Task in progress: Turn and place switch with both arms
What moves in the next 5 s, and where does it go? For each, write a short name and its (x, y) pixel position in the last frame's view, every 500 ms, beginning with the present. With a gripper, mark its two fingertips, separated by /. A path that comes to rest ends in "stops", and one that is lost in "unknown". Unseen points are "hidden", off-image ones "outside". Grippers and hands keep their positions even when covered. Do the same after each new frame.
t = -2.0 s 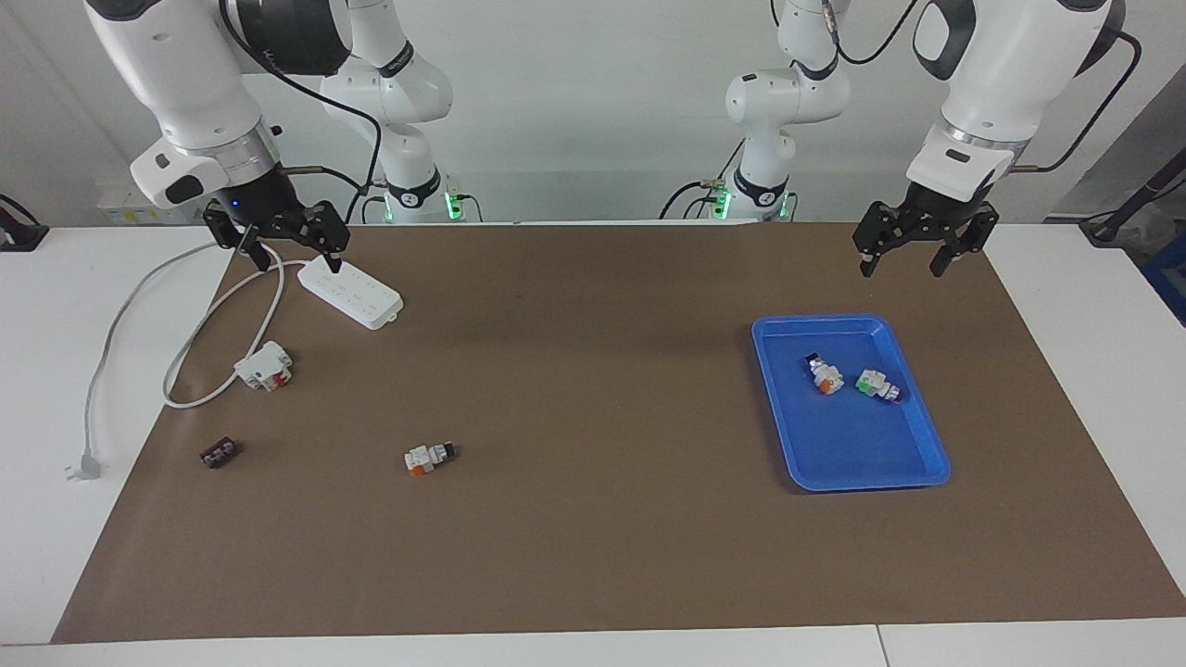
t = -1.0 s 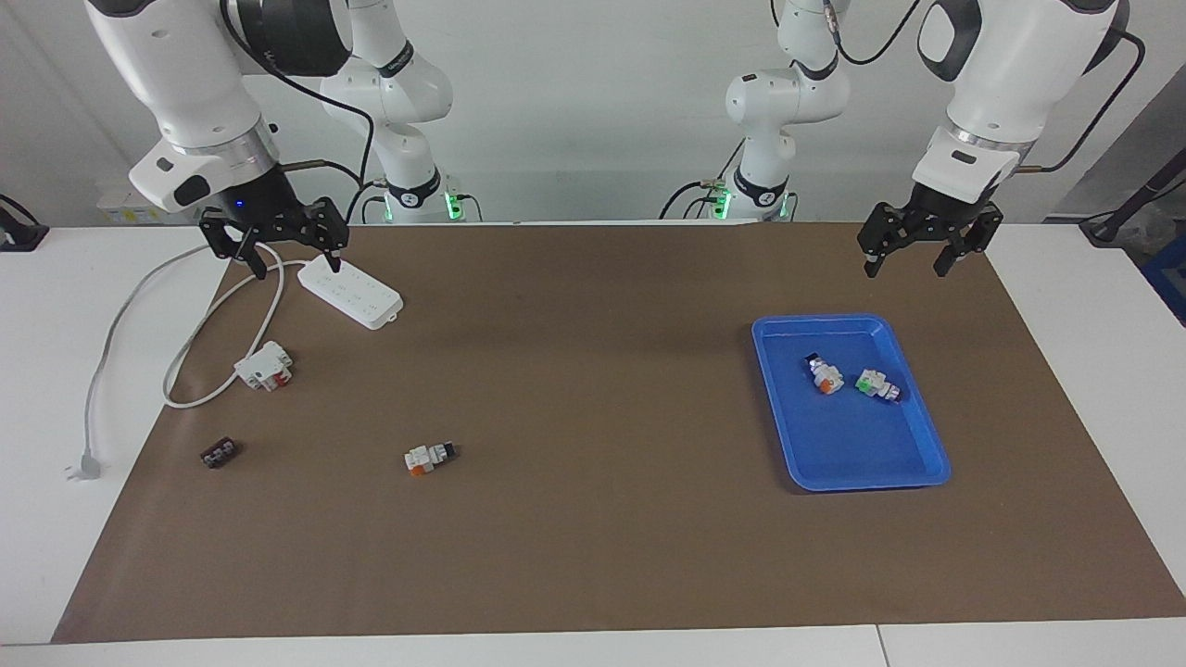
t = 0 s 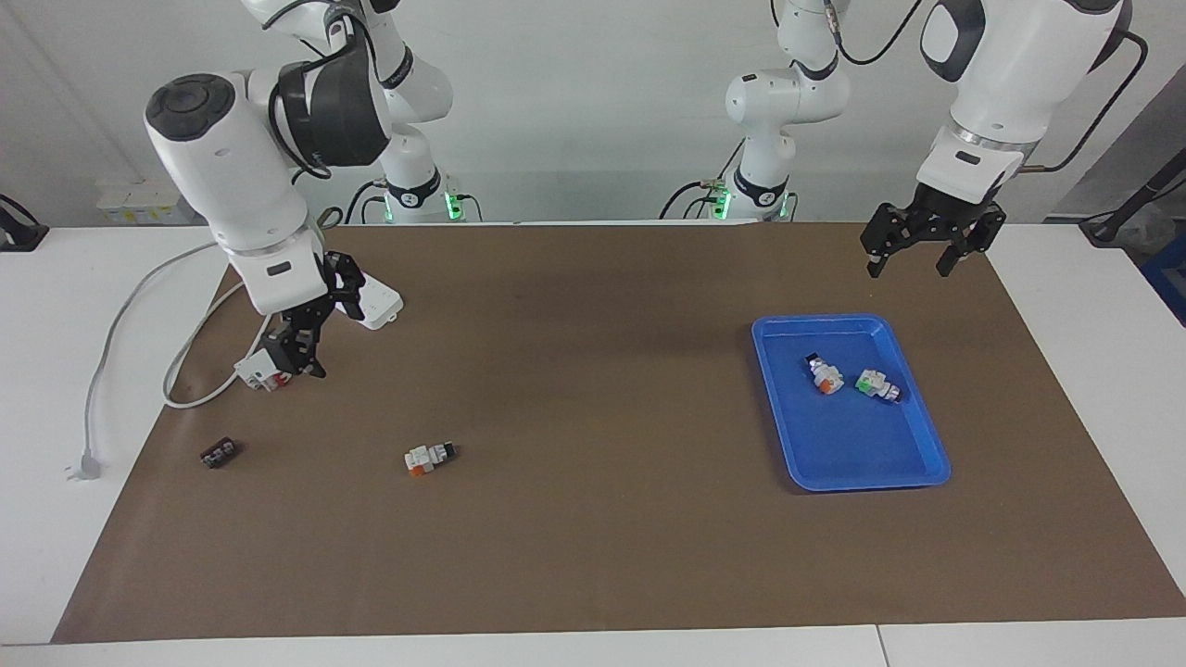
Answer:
white switch with orange base and black knob: (430, 458) (430, 458) (430, 458) (430, 458) (430, 458) (430, 458) (430, 451) (441, 440) (501, 398) (580, 355) (640, 328)
robot's left gripper: (876, 273)/(941, 271) (876, 273)/(941, 271) (878, 273)/(942, 270) (870, 274)/(933, 272) (869, 272)/(932, 269) (869, 274)/(931, 271) (854, 276)/(912, 275) (821, 279)/(862, 280) (762, 279)/(785, 284) (699, 298)/(713, 300) (682, 311)/(692, 313)
robot's right gripper: (319, 372)/(355, 321) (366, 426)/(382, 371) (407, 473)/(406, 419) (416, 499)/(410, 450) (428, 491)/(420, 448) (428, 481)/(422, 444) (426, 466)/(423, 449) (435, 461)/(433, 444) (493, 417)/(490, 401) (586, 373)/(583, 358) (638, 350)/(637, 335)

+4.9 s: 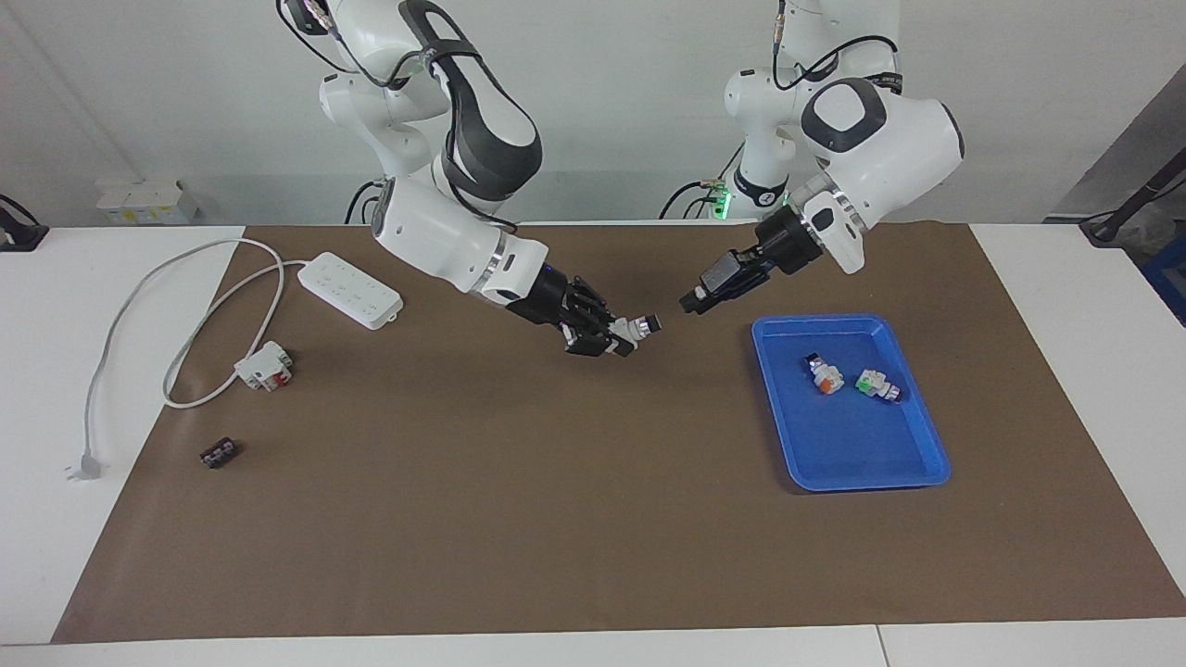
white switch with orange base and black knob: (636, 330) (654, 323) (654, 321) (658, 317) (658, 317) (656, 317) (654, 317) (652, 317) stops
robot's left gripper: (686, 308)/(697, 309) (671, 317)/(678, 318) (672, 317)/(678, 318) (694, 323)/(701, 324) (695, 324)/(702, 325) (683, 323)/(690, 324) (677, 317)/(684, 318) (676, 317)/(682, 318) (674, 314)/(677, 315) stops
robot's right gripper: (629, 351)/(627, 337) (657, 342)/(657, 328) (655, 341)/(655, 326) (654, 339)/(655, 324) (652, 338)/(653, 324) (651, 339)/(652, 325) (651, 338)/(651, 324) (650, 337)/(650, 323) stops

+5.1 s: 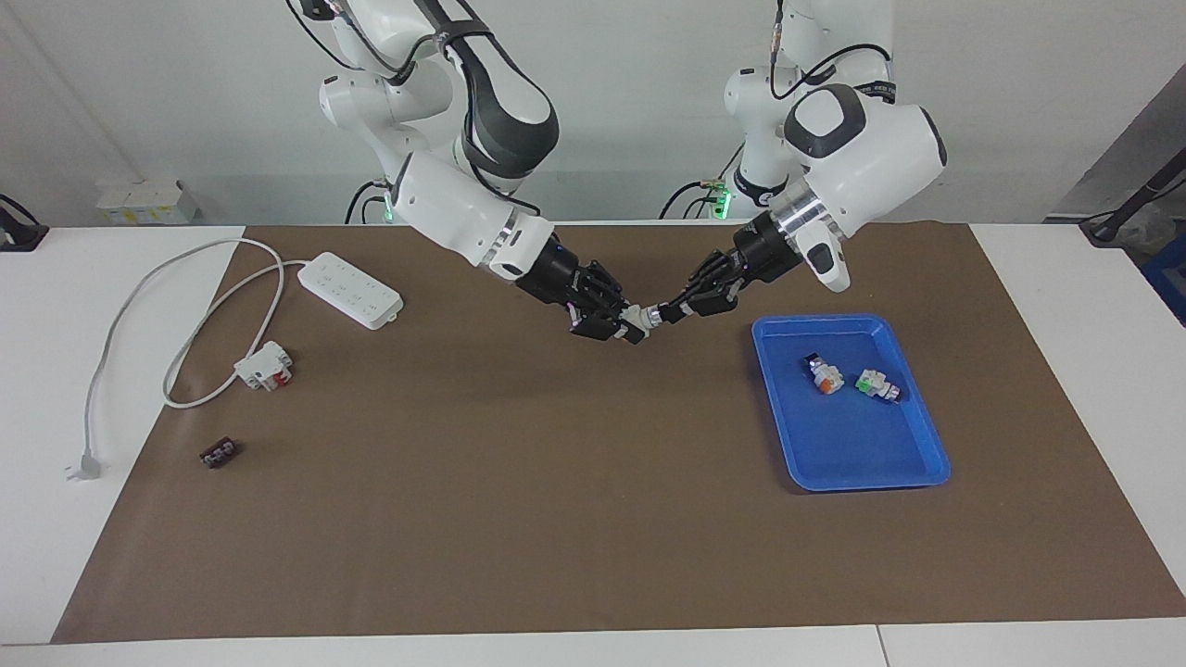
white switch with orange base and black knob: (643, 319) (641, 320) (641, 322) (641, 322) (641, 323) (643, 324) (647, 329) (656, 343) (655, 341) (701, 333) (755, 326)
robot's left gripper: (669, 318)/(669, 314) (668, 321)/(666, 316) (671, 319)/(667, 313) (672, 319)/(667, 314) (672, 320)/(667, 315) (672, 322)/(668, 316) (676, 324)/(671, 319) (697, 337)/(693, 332) (679, 331)/(677, 327) (697, 317)/(699, 313) (767, 321)/(772, 319)
robot's right gripper: (640, 338)/(641, 324) (637, 342)/(639, 328) (639, 341)/(640, 327) (640, 342)/(641, 328) (640, 343)/(641, 329) (640, 345)/(642, 330) (639, 347)/(640, 330) (624, 348)/(630, 310) (563, 358)/(572, 322) (505, 364)/(526, 321) (451, 350)/(497, 312)

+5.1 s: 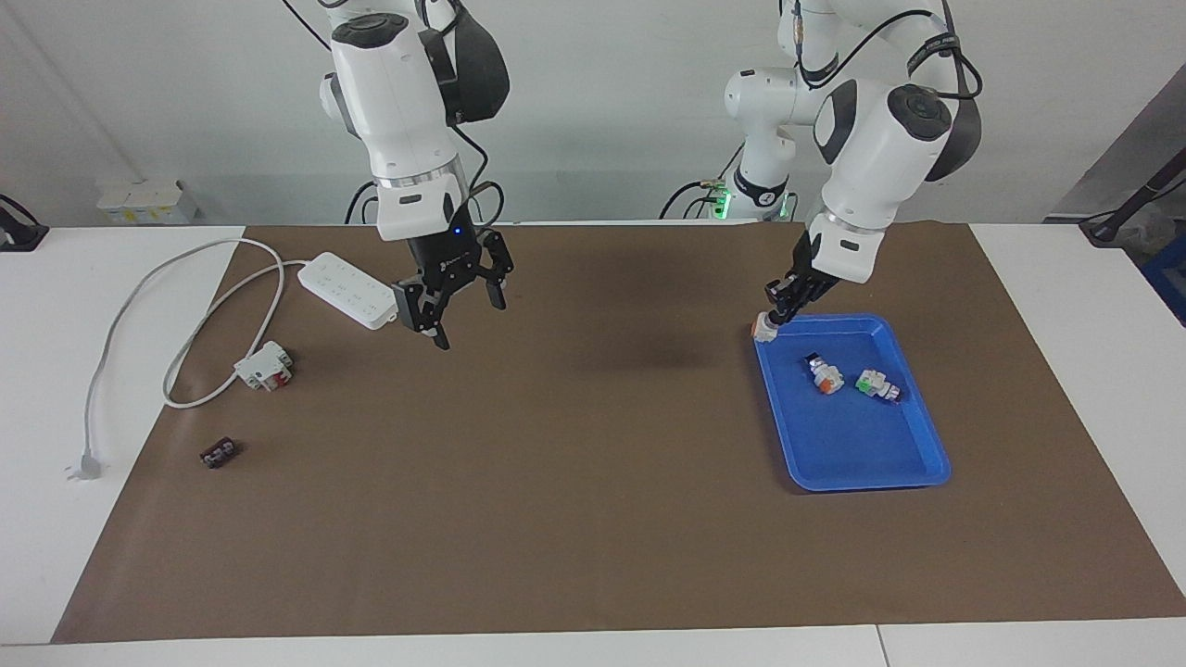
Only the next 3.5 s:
white switch with orange base and black knob: (767, 324) (801, 337) (796, 360) (782, 348) stops
robot's left gripper: (779, 321)/(783, 319) (811, 332)/(816, 332) (822, 331)/(838, 331) (842, 291)/(875, 292) (865, 236)/(906, 237) (869, 245)/(926, 246) (875, 251)/(931, 251) (873, 269)/(925, 270)
robot's right gripper: (444, 346)/(496, 310) (409, 326)/(477, 311) (325, 302)/(394, 300) (270, 261)/(336, 266) (256, 254)/(321, 261) (258, 262)/(324, 271) stops

